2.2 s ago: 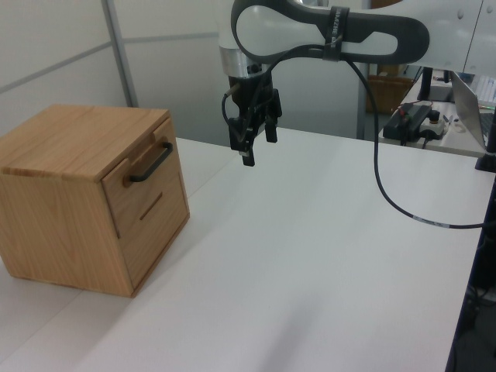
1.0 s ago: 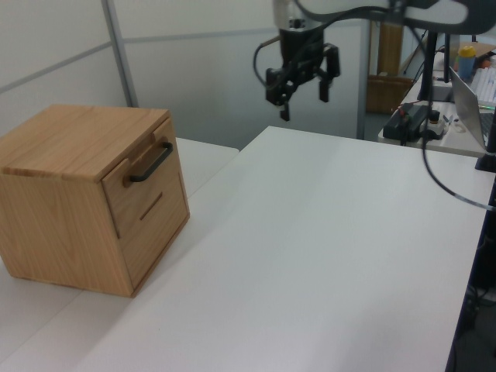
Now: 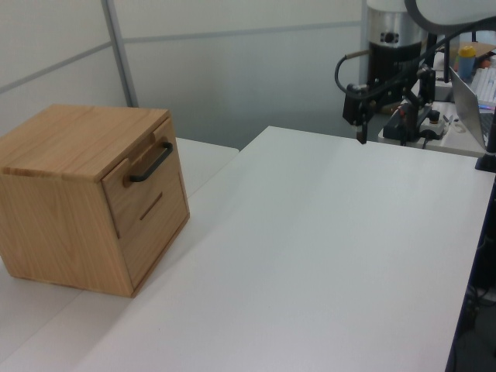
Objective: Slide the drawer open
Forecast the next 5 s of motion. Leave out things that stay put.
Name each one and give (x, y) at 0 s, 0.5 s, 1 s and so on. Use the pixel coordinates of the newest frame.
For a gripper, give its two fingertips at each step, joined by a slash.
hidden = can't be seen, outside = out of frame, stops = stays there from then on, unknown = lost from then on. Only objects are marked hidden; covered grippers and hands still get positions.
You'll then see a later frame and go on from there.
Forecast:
wooden drawer with black handle: (133, 174) (133, 174) (133, 174) (133, 174) (133, 174) (133, 174) (133, 174) (135, 174) (144, 176) (158, 178) (176, 180)
black robot gripper: (363, 143)/(411, 137) (333, 158)/(385, 157) (274, 146)/(317, 161) (212, 136)/(246, 164) (166, 141)/(196, 171) (146, 150)/(170, 176) (147, 161)/(157, 171) (151, 165)/(159, 171) (166, 167)/(174, 173) (190, 172)/(198, 176) (220, 182)/(229, 184)

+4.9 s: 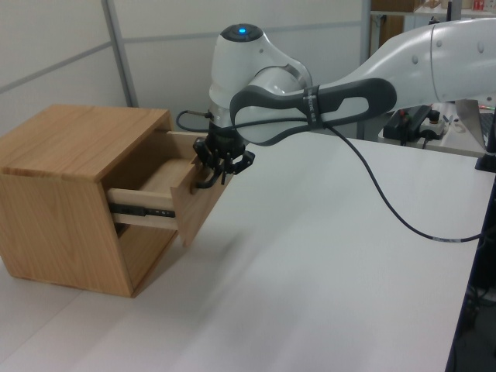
wooden drawer with black handle: (172, 180) (188, 182) (194, 183) stops
black robot gripper: (214, 182)/(223, 184) (243, 182)/(252, 183) (254, 171)/(263, 172) (249, 137)/(270, 138) (251, 132)/(280, 124) (265, 148)/(289, 125) (273, 150)/(293, 125) (286, 139)/(309, 118) (290, 138)/(313, 117) stops

